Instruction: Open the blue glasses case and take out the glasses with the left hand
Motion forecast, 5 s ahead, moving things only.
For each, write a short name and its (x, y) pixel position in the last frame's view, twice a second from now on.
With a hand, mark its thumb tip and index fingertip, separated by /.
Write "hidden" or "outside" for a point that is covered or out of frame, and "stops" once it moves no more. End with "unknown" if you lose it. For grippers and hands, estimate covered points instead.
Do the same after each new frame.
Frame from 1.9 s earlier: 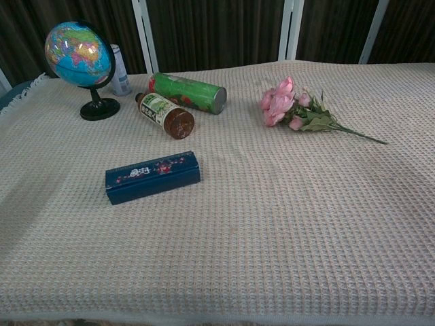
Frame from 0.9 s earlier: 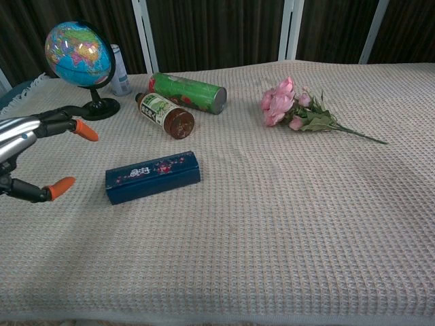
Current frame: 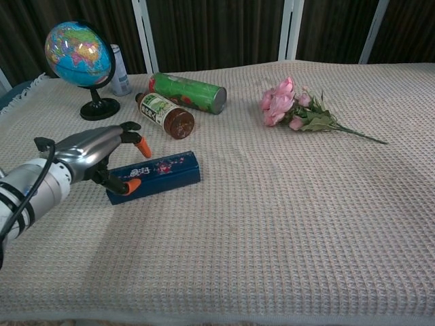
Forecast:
blue glasses case: (153, 177) (153, 177) (154, 177) (153, 177) (151, 177) (151, 177) (143, 173) (143, 174) (143, 174) (138, 182) (129, 216)
left hand: (140, 181)/(150, 157) (139, 180)/(148, 162) (139, 180)/(148, 165) (138, 184)/(146, 166) (136, 182)/(145, 166) (134, 176)/(144, 165) (124, 152)/(128, 145) (110, 145)/(119, 114) (111, 165)/(127, 164) (95, 185)/(111, 192) (117, 230)/(136, 236)

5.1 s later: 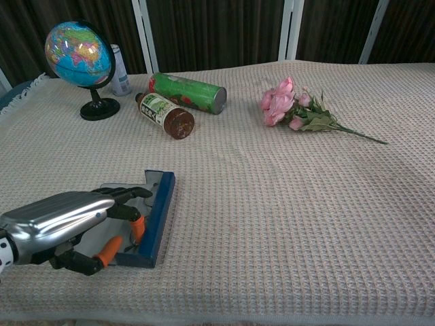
blue glasses case: (128, 221) (153, 239) (171, 244) (185, 227) (186, 218) (186, 217) (186, 217) (185, 217) (182, 218) (176, 217) (173, 213)
wire-rimmed glasses: (142, 217) (168, 222) (188, 220) (191, 202) (184, 197) (182, 196) (182, 196) (182, 196) (180, 197) (177, 195) (176, 190)
left hand: (120, 237)/(140, 242) (160, 240)/(184, 242) (192, 229)/(215, 227) (198, 199)/(220, 195) (193, 192)/(214, 175) (191, 182)/(208, 165) (190, 181)/(202, 166) (190, 182)/(199, 173) (189, 182)/(198, 175) (188, 179)/(196, 175) (187, 175)/(195, 171)

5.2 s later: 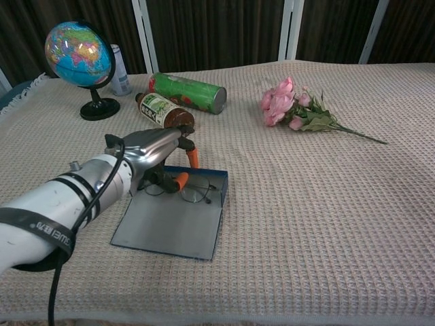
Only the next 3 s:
blue glasses case: (173, 211) (171, 187) (166, 173) (164, 174) (152, 153) (139, 147) (133, 159)
wire-rimmed glasses: (176, 187) (170, 164) (159, 169) (148, 211) (145, 221) stops
left hand: (186, 173)/(195, 169) (179, 148)/(188, 142) (169, 136)/(179, 128) (168, 138)/(178, 130) (155, 119)/(164, 112) (142, 121)/(151, 98) (135, 145)/(148, 95)

